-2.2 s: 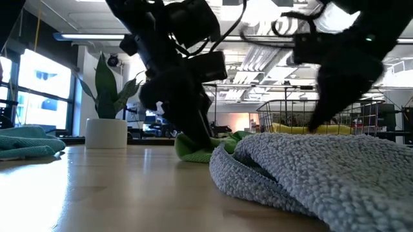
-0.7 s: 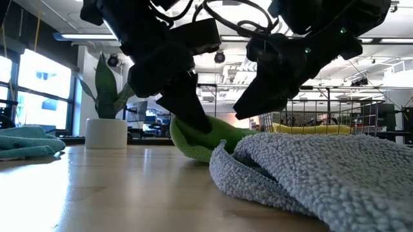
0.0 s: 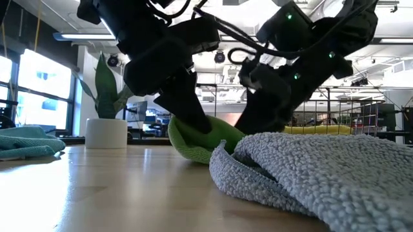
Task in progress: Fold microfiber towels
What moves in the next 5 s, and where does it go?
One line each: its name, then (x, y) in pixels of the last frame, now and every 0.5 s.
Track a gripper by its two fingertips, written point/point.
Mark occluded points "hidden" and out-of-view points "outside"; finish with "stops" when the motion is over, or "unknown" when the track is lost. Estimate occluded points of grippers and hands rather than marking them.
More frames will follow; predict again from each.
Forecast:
green microfiber towel: (218, 142) (218, 142) (220, 118) (223, 93) (230, 74) (259, 72) (283, 70) (286, 68) stops
robot's left gripper: (208, 130)/(208, 130) (209, 130)/(209, 130) (206, 98)/(206, 98) (193, 44)/(193, 44) (195, 38)/(195, 38) (225, 37)/(227, 34) (225, 14)/(232, 11) outside outside outside outside
robot's right gripper: (229, 140)/(234, 145) (234, 145)/(234, 145) (263, 111)/(263, 111) (278, 64)/(278, 64) (273, 2)/(273, 2) (268, 0)/(268, 0) outside outside outside outside outside

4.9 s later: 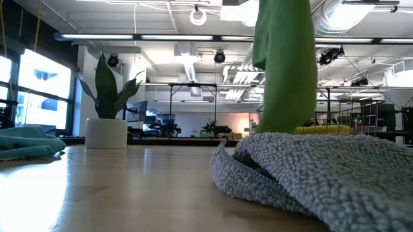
green microfiber towel: (285, 64) (288, 71) (287, 70) (285, 68) (267, 70) (283, 70) (286, 67) (278, 64) (284, 67) (299, 65) (270, 68)
robot's left gripper: outside outside (241, 29)/(249, 31) (249, 28)/(257, 28) (249, 24)/(257, 24) (249, 23)/(257, 22) outside outside (258, 25)/(267, 25) (281, 12)/(291, 7) (246, 43)/(256, 45)

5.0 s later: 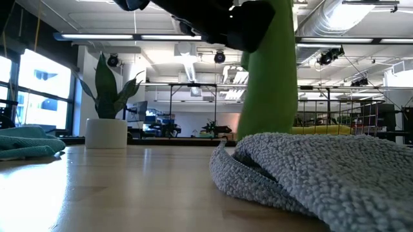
green microfiber towel: (270, 68) (274, 70) (252, 71) (230, 71) (213, 75) (210, 88) (202, 98) (202, 114) (205, 127) (203, 131) (202, 135)
robot's left gripper: (246, 43)/(256, 45) (245, 41)/(246, 42) (232, 18)/(232, 18) outside outside (185, 30)/(185, 30) (176, 27)/(176, 27) (175, 73)/(175, 73) (165, 109)/(165, 109) (164, 112)/(164, 112) (166, 114)/(166, 114)
robot's right gripper: outside outside outside outside (253, 5)/(253, 5) (238, 23)/(238, 23) (233, 33)/(233, 33) (255, 81)/(255, 81) (267, 95)/(267, 95) (247, 107)/(247, 107) (241, 116)/(241, 116)

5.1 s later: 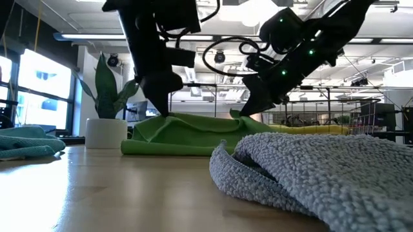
green microfiber towel: (201, 136) (197, 139) (194, 142) (193, 141) (193, 140) (192, 140) (187, 143) (183, 145) (180, 147) stops
robot's left gripper: (165, 114)/(165, 114) (160, 122)/(160, 122) (161, 123)/(161, 123) (164, 122)/(164, 122) (164, 122)/(164, 122) (164, 117)/(164, 117) (162, 126)/(162, 129) (157, 121)/(158, 125) (163, 113)/(161, 115) (156, 138)/(156, 140) (135, 156)/(136, 158)
robot's right gripper: (240, 115)/(240, 115) (239, 123)/(239, 123) (234, 121)/(238, 121) (236, 125)/(239, 126) (243, 151)/(247, 149) (242, 155)/(246, 154) (244, 156)/(248, 155) (251, 164)/(254, 163) (254, 166)/(256, 164) (252, 164)/(254, 163) (253, 159)/(252, 156)

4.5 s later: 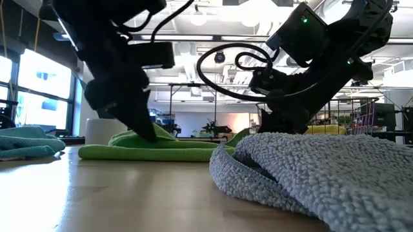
robot's left gripper: (156, 138)/(156, 140) (135, 156)/(136, 158) (131, 158)/(131, 161) (132, 158)/(132, 160) (133, 158)/(133, 160) (133, 158)/(133, 160) (130, 161)/(130, 163) (128, 163)/(127, 165) (131, 161)/(130, 164) stops
robot's right gripper: (252, 164)/(254, 163) (253, 159)/(252, 156) (235, 134)/(230, 127) (232, 143)/(228, 137) (234, 152)/(230, 146) (233, 151)/(233, 150) (233, 145)/(233, 145) (229, 144)/(229, 144) (218, 132)/(218, 132) (226, 131)/(227, 125) (256, 103)/(253, 103)

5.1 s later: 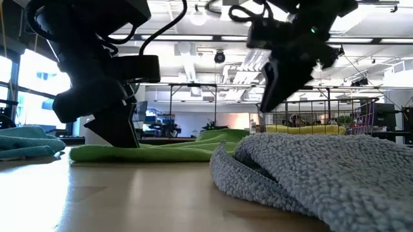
green microfiber towel: (177, 149) (174, 152) (174, 152) (174, 152) (174, 152) (173, 152) (173, 152) (172, 152) (171, 152) (170, 152) (177, 117)
robot's left gripper: (134, 159)/(133, 161) (134, 151)/(131, 154) (141, 149)/(138, 151) (148, 139)/(145, 140) (106, 124)/(98, 124) (101, 132)/(94, 135) (110, 128)/(108, 129) (91, 130)/(71, 137) (104, 151)/(85, 169) (94, 157)/(91, 161) (102, 86)/(102, 86)
robot's right gripper: (266, 112)/(262, 112) (293, 157)/(281, 151) (300, 155)/(288, 148) (295, 164)/(285, 158) (291, 172)/(289, 171) (286, 171)/(286, 171) (285, 171)/(285, 171) (284, 170)/(284, 170) (281, 169)/(281, 169) (280, 169)/(280, 169) (273, 91)/(273, 91)

